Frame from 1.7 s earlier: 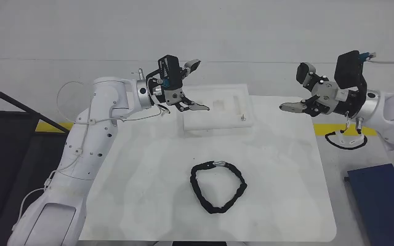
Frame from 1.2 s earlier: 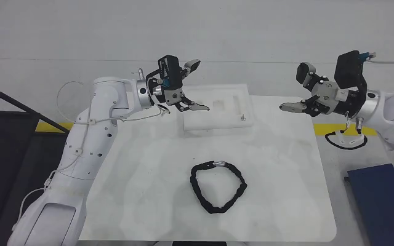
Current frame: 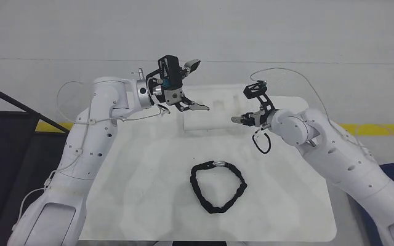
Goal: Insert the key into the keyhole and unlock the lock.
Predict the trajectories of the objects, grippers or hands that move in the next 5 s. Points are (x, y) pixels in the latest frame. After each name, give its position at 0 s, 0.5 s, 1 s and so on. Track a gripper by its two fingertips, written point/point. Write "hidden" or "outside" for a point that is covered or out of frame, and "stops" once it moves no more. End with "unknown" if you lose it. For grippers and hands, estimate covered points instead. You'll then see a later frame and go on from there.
right gripper: (232, 119)/(242, 119) (230, 116)/(240, 117) (229, 114)/(239, 114) (228, 112)/(238, 113) (232, 114)/(241, 114) (236, 116)/(244, 116) (239, 117)/(244, 117) (240, 117)/(243, 117) (242, 115)/(244, 115) (242, 112)/(244, 113) (247, 109)/(249, 111)

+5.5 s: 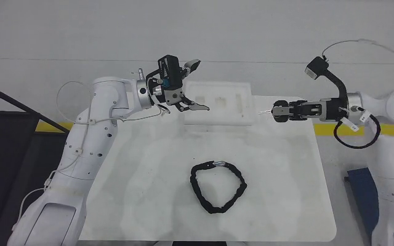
small silver key: (268, 112) (284, 103) stops
black chain lock: (218, 186) (218, 186) (218, 186) (218, 186) (218, 186) (218, 186) (218, 186) (218, 186) (218, 186) (219, 183) (226, 175)
left gripper: (200, 61)/(209, 109) (200, 61)/(209, 109) (205, 80)/(213, 125) (214, 109)/(217, 150) (222, 138)/(222, 175) (219, 144)/(220, 178) (221, 152)/(221, 175) (221, 156)/(221, 171) (220, 160)/(220, 167) (225, 154)/(224, 160) (236, 151)/(235, 157)
right gripper: (272, 111)/(273, 113) (288, 103)/(289, 104) stops

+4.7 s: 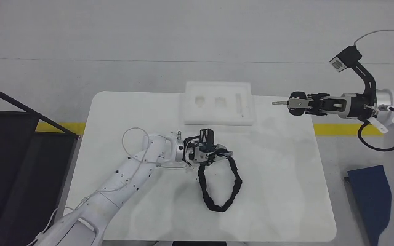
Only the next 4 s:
small silver key: (284, 103) (284, 103) (284, 102) (285, 102) (286, 105) (286, 106) (285, 107) (286, 109) (289, 115)
black chain lock: (220, 181) (230, 170) (226, 140) (230, 136) (243, 131) (247, 131) (251, 131) (254, 131) (255, 132)
left gripper: (228, 151)/(227, 156) (242, 151)/(241, 157) (240, 133)/(239, 140) (245, 118)/(243, 124) (258, 111)/(257, 118) (262, 112)/(262, 119) (267, 113)/(266, 120) (270, 113)/(269, 120) (272, 114)/(271, 121)
right gripper: (288, 103)/(289, 104) (288, 103)/(289, 104) (288, 102)/(289, 104) (290, 101)/(291, 103) (290, 104)/(292, 105) (289, 105)/(291, 106) (288, 106)/(290, 107) (289, 107)/(291, 108) (292, 113)/(294, 113)

